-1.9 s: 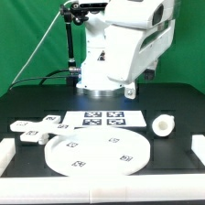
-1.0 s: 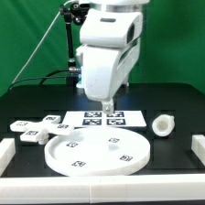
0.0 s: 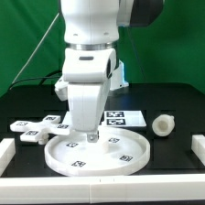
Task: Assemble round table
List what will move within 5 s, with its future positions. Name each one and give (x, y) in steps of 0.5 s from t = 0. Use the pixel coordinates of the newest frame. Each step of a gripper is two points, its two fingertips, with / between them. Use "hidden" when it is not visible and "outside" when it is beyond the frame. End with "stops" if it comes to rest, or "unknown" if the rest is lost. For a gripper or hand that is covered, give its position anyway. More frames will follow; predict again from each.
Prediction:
white round tabletop: (97, 152) (97, 152) (97, 152) (104, 153) (115, 154) (126, 155) (139, 156) (143, 156) stops
gripper: (93, 141)/(98, 123) (93, 150)/(98, 132) (90, 155)/(96, 136) (91, 151)/(95, 139) (100, 152)/(103, 139) (118, 154)/(120, 142) (136, 155)/(138, 143) (139, 156)/(140, 143) (135, 154)/(138, 135) (126, 125)/(132, 112) (122, 126)/(135, 114)

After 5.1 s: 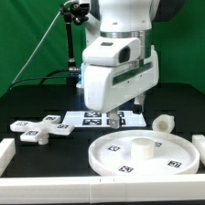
white cylindrical table leg: (164, 125) (164, 125) (164, 125) (164, 125) (164, 125) (164, 125) (164, 125) (164, 125) (163, 124) (161, 121) (160, 118)
gripper: (118, 126)/(136, 115) (127, 124)/(156, 117) (128, 122)/(161, 119) (140, 119)/(169, 121) (145, 120)/(175, 121) (145, 120)/(175, 122) (138, 118)/(168, 119) (145, 117)/(176, 118) (150, 125)/(179, 126) (153, 126)/(176, 128) (154, 126)/(173, 126)

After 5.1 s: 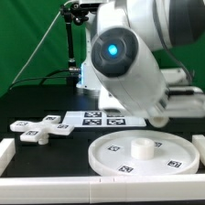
white cylindrical table leg: (159, 117) (156, 109) (151, 105) (146, 100) (150, 99) (149, 102) (144, 106) (145, 113) (145, 117) (143, 120) (142, 122)
gripper: (153, 121)/(171, 121) (149, 108)/(169, 108) (140, 107)/(160, 104) (137, 106)/(159, 102) (141, 95)/(165, 91) (138, 98)/(161, 95) (133, 101)/(156, 98) (134, 110)/(157, 107) (134, 113)/(157, 110) (134, 113)/(157, 110) (130, 119)/(153, 116)

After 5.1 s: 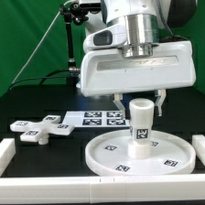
white round tabletop: (140, 155) (139, 157) (138, 158) (138, 158) (138, 158) (138, 158) (138, 158) (138, 158) (138, 158) (139, 158) (144, 159)
white cylindrical table leg: (141, 123) (139, 125) (138, 126) (137, 127) (137, 128) (137, 128) (137, 128) (137, 128) (136, 129) (136, 129) (141, 129)
gripper: (130, 119)/(153, 117) (129, 119)/(152, 118) (122, 119)/(158, 117) (124, 103)/(161, 100) (126, 107)/(163, 100) (129, 104)/(165, 95) (122, 111)/(158, 102) (114, 121)/(149, 113) (123, 120)/(145, 115) (123, 120)/(146, 115) (132, 119)/(155, 118)

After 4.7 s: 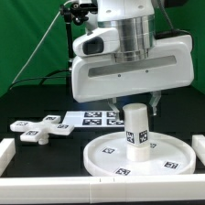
white round tabletop: (140, 158) (147, 160) stops
white cylindrical table leg: (136, 129) (145, 130) (146, 131) stops
gripper: (126, 119)/(149, 116) (134, 117)/(155, 118) (140, 117)/(154, 122) (143, 116)/(152, 123) (137, 115)/(161, 122) (132, 118)/(166, 120) (132, 120)/(170, 115) (131, 123)/(165, 114) (134, 127)/(158, 115) (142, 128)/(151, 116) (156, 128)/(150, 116)

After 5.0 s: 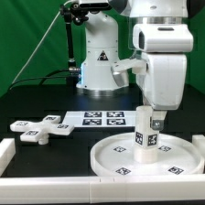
gripper: (156, 128)/(150, 116) (156, 128)/(144, 117) (151, 127)/(144, 119) (146, 127)/(147, 118) (143, 126)/(150, 118) (136, 125)/(155, 120) (135, 124)/(157, 121) (134, 122)/(157, 123) (139, 120)/(157, 125) (134, 119)/(167, 124) (130, 122)/(167, 121)

